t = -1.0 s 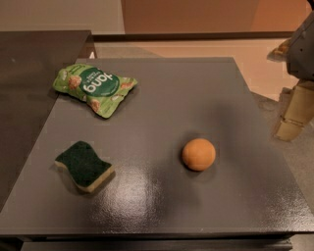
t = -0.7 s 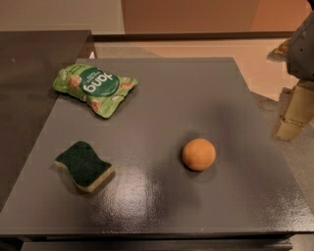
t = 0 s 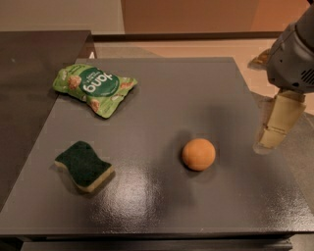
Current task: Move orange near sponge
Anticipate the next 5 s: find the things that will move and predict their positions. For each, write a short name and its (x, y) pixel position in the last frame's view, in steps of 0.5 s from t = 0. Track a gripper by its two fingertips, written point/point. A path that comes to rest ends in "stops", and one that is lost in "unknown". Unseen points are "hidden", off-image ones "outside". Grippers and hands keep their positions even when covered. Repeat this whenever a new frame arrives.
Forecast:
orange: (199, 154) (199, 154) (199, 154) (199, 154) (199, 154) (196, 154) (188, 154) (168, 152) (145, 154) (131, 158) (123, 161)
robot gripper with beige fingers: (249, 66)/(260, 151) (227, 80)/(242, 165) (209, 95)/(228, 177) (201, 107)/(223, 188) (195, 124)/(213, 189) (191, 140)/(201, 174) (183, 138)/(192, 171) (164, 136)/(171, 170) (142, 138)/(148, 173) (129, 141)/(133, 177) (122, 145)/(124, 180)

